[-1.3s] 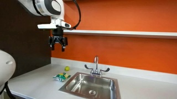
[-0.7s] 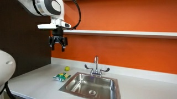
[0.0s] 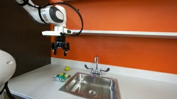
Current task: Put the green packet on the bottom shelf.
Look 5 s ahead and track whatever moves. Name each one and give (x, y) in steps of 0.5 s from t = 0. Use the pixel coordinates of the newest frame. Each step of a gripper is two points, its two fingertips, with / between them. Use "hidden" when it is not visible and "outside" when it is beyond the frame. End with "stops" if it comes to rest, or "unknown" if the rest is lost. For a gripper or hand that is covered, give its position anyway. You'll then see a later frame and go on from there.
gripper: (65, 56)/(56, 55) (66, 62)/(57, 61) (65, 66)/(56, 65) (65, 70)/(56, 68) (65, 73)/(57, 71) (66, 74)/(58, 72) (66, 75)/(60, 74) (64, 76)/(61, 75) (63, 76)/(63, 76) (63, 76)/(63, 75) (64, 72)/(64, 72)

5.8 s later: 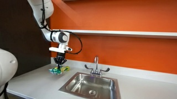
green snack packet: (58, 70) (56, 64) (56, 54) (56, 43) (54, 35) (55, 27) (59, 23) (64, 22) (69, 23) (73, 26) (74, 27)
gripper: (59, 69)/(59, 69) (56, 62)/(56, 62) (56, 52)/(56, 52) (56, 41)/(56, 41) (54, 33)/(54, 33) (54, 25)/(54, 25) (58, 19)/(58, 19) (64, 19)/(63, 19) (68, 22)/(68, 22) (73, 25)/(73, 25) (76, 26)/(74, 26)

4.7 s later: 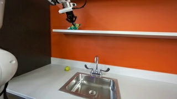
gripper: (74, 26)/(74, 26) (77, 25)/(73, 26) (77, 23)/(71, 25) (75, 21)/(68, 23) (70, 21)/(63, 23) (63, 26)/(55, 27) (60, 34)/(52, 35) (63, 45)/(55, 45) (67, 51)/(58, 51) (69, 56)/(59, 55) (69, 57)/(59, 56)

